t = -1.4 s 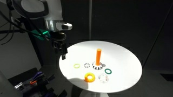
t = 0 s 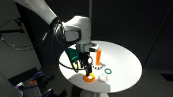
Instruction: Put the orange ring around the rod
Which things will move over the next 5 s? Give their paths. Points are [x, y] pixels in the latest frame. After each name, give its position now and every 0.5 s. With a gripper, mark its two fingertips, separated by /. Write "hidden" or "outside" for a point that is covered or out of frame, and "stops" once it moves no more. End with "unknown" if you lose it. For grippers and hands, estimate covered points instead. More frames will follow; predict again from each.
orange ring: [90, 77] [90, 77] [90, 77] [90, 77] [90, 77] [90, 77] [91, 78] [93, 77] [95, 71] [97, 65] [98, 57]
gripper: [87, 76]/[82, 69] [88, 77]/[83, 69] [92, 79]/[87, 72] [93, 84]/[88, 75] [94, 85]/[89, 77] [95, 84]/[90, 76] [95, 84]/[92, 79] [96, 83]/[95, 81] [98, 78]/[97, 76] [100, 69]/[98, 67] [101, 61]/[100, 59]

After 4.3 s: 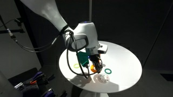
orange ring: [96, 68] [98, 60] [99, 53] [99, 51] [99, 49] [99, 49] [99, 49] [100, 50] [99, 50] stops
gripper: [99, 73]/[97, 71] [101, 64]/[99, 63] [101, 57]/[100, 56] [102, 53]/[101, 51] [101, 52]/[100, 51] [101, 52]/[100, 51] [102, 52]/[101, 50] [102, 53]/[101, 52] [102, 53]/[101, 52] [103, 54]/[100, 51] [103, 54]/[99, 49]

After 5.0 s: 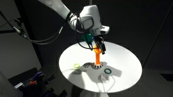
gripper: [103, 54]/[99, 49] [104, 53]/[100, 47] [104, 50]/[100, 45] [103, 48]/[99, 43] [101, 47]/[97, 42] [101, 47]/[96, 42] [101, 47]/[97, 42] stops

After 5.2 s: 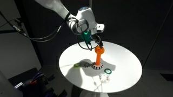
orange ring: [99, 50] [100, 50] [100, 50] [100, 50] [100, 50] [100, 50] [100, 50] [100, 50] [100, 52] [98, 63] [99, 64]
gripper: [101, 48]/[97, 43] [101, 47]/[97, 43] [100, 47]/[96, 42] [100, 47]/[96, 42] [102, 46]/[97, 40] [100, 46]/[96, 41] [99, 47]/[95, 42] [97, 47]/[93, 42] [97, 48]/[93, 43] [97, 50]/[93, 44] [95, 51]/[91, 46]

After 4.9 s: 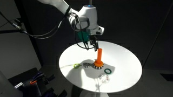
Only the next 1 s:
gripper: [96, 51]/[92, 45] [93, 52]/[88, 47] [91, 51]/[86, 46]

